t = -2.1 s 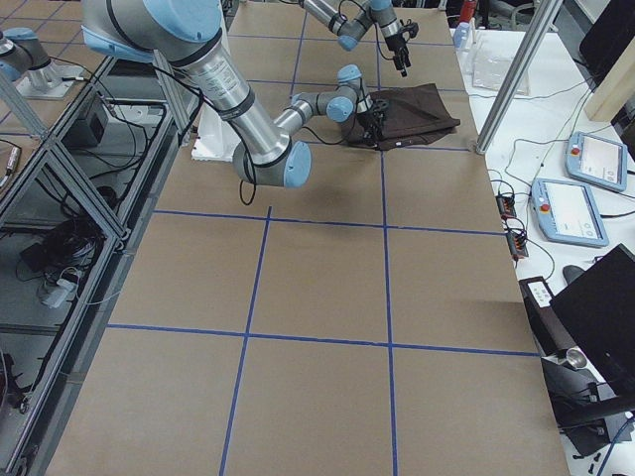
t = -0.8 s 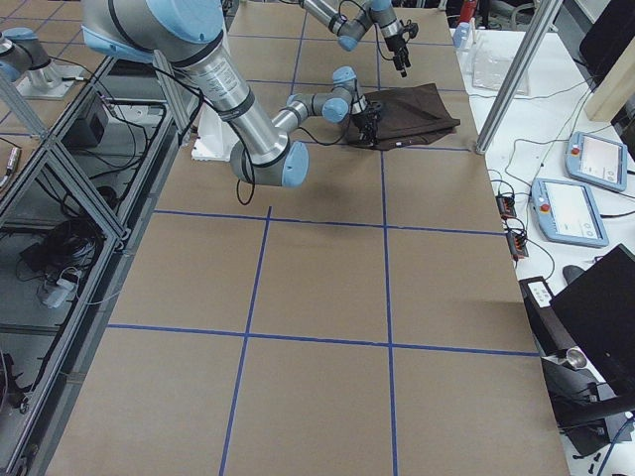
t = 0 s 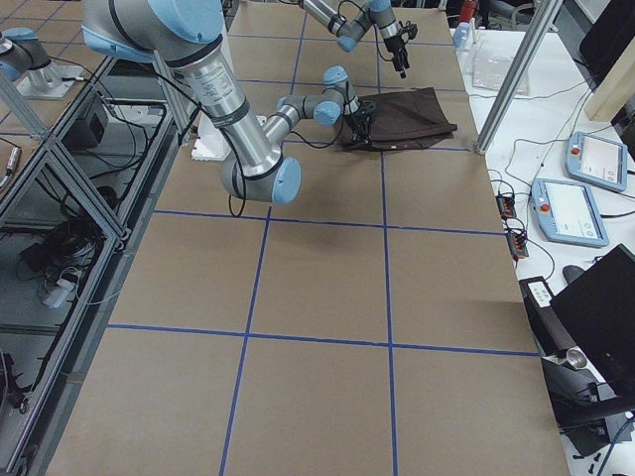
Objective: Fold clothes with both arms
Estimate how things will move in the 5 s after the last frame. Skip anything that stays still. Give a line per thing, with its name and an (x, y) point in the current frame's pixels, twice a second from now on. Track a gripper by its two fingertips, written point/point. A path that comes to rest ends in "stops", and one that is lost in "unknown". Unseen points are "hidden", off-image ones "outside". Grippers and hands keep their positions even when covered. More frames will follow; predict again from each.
dark brown shirt: (395, 121) (378, 134) (369, 142) (361, 148) stops
robot's right gripper: (369, 145)/(369, 146) (345, 158)/(345, 158) (331, 170)/(331, 171) (324, 167)/(322, 175) (307, 155)/(308, 171) (299, 154)/(304, 165) (302, 158)/(305, 162) (303, 157)/(306, 161) (304, 158)/(306, 161) (306, 157)/(306, 157) (309, 161)/(309, 161)

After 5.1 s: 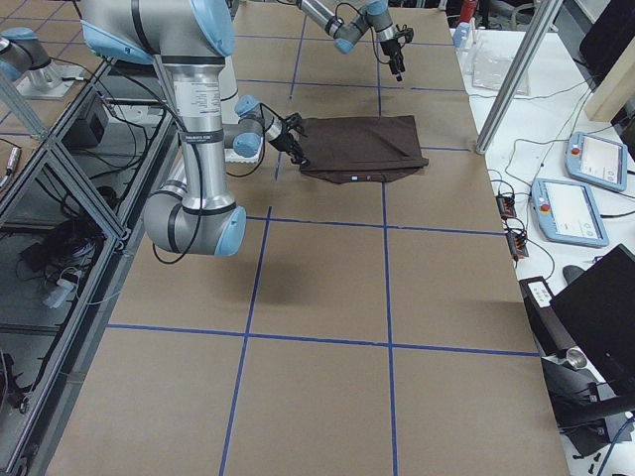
robot's left gripper: (402, 74)/(399, 82) (402, 74)/(399, 82) (402, 75)/(398, 83) (396, 78)/(393, 85) (363, 90)/(361, 96) (314, 106)/(316, 111) (289, 120)/(292, 124) (290, 121)/(293, 125) (297, 119)/(300, 123) stops
robot's right gripper: (308, 165)/(308, 165) (301, 179)/(301, 179) (297, 177)/(297, 178) (307, 151)/(305, 165) (317, 141)/(313, 162) (323, 140)/(317, 162) stops

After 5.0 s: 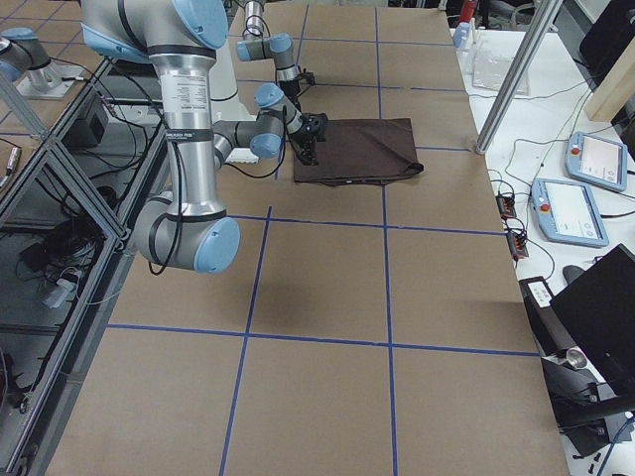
dark brown shirt: (355, 152) (355, 152) (355, 152) (355, 152) (355, 152) (356, 152) (356, 152) (357, 152) (358, 151) (350, 145) (339, 138)
robot's left gripper: (297, 122)/(299, 127) (296, 124)/(299, 128) (298, 127)/(298, 128) (298, 126)/(299, 127) (298, 126)/(298, 126) (298, 126)/(298, 126) (298, 126)/(298, 126) (298, 126)/(298, 126) (298, 126)/(298, 126) (297, 116)/(297, 116) (285, 84)/(285, 84)
robot's right gripper: (324, 142)/(317, 164) (323, 142)/(317, 164) (324, 143)/(317, 165) (326, 143)/(316, 162) (317, 149)/(304, 162) (313, 159)/(299, 172) (308, 162)/(295, 174) (309, 164)/(298, 173) (307, 169)/(306, 169) (308, 151)/(307, 152) (295, 120)/(294, 121)

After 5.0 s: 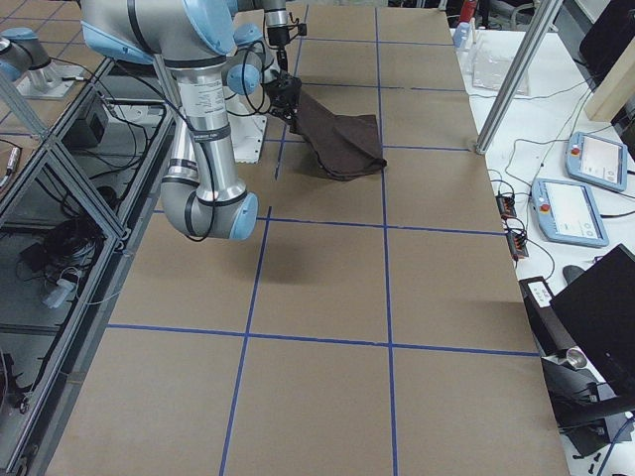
robot's left gripper: (285, 85)/(285, 85) (299, 81)/(299, 81) (332, 85)/(332, 86) (353, 99)/(353, 99) (357, 106)/(357, 106) (356, 105)/(357, 109) (355, 93)/(355, 102) stops
robot's right gripper: (295, 121)/(294, 122) (302, 121)/(301, 122) (332, 129)/(331, 130) (345, 142)/(344, 143) (352, 149)/(351, 150) (357, 144)/(352, 151) (345, 128)/(337, 144) (333, 136)/(331, 150) (337, 143)/(336, 157) (354, 144)/(353, 157) (391, 152)/(389, 164)

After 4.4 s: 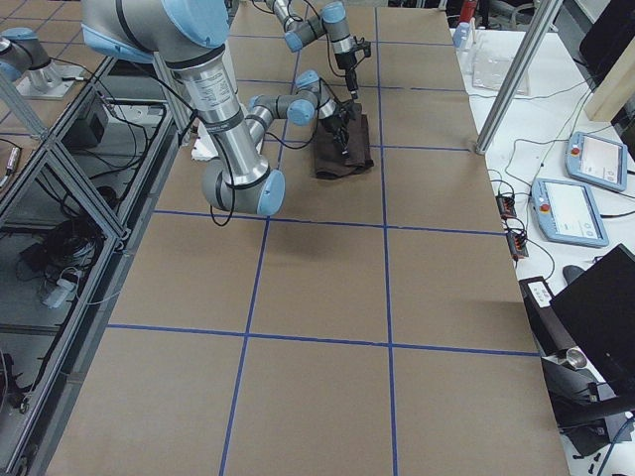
robot's right gripper: (350, 144)/(349, 157) (386, 151)/(384, 163) (402, 149)/(400, 162) (385, 136)/(383, 152) (377, 145)/(375, 156) (374, 152)/(372, 161) (371, 152)/(370, 160) (370, 156)/(370, 156) (379, 157)/(379, 158) (386, 165)/(386, 165) (396, 145)/(394, 157)

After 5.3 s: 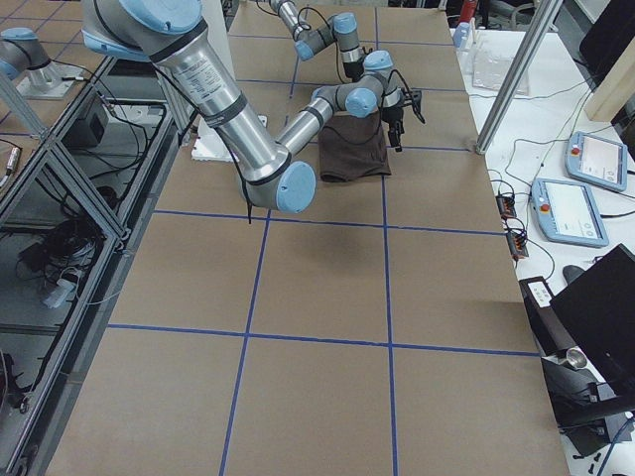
robot's left gripper: (360, 98)/(360, 108) (366, 106)/(367, 117) (369, 111)/(370, 123) (374, 109)/(376, 121) (377, 106)/(380, 118) (382, 86)/(382, 97) (369, 49)/(365, 60) (370, 16)/(364, 26) outside/(360, 5) outside outside
robot's right gripper: (401, 135)/(399, 151) (396, 135)/(396, 153) (396, 136)/(395, 154) (395, 138)/(394, 156) (394, 139)/(393, 157) (392, 137)/(391, 155) (403, 151)/(407, 170) (399, 218)/(405, 244) (359, 278)/(358, 309) (349, 287)/(346, 319) (344, 291)/(340, 323)

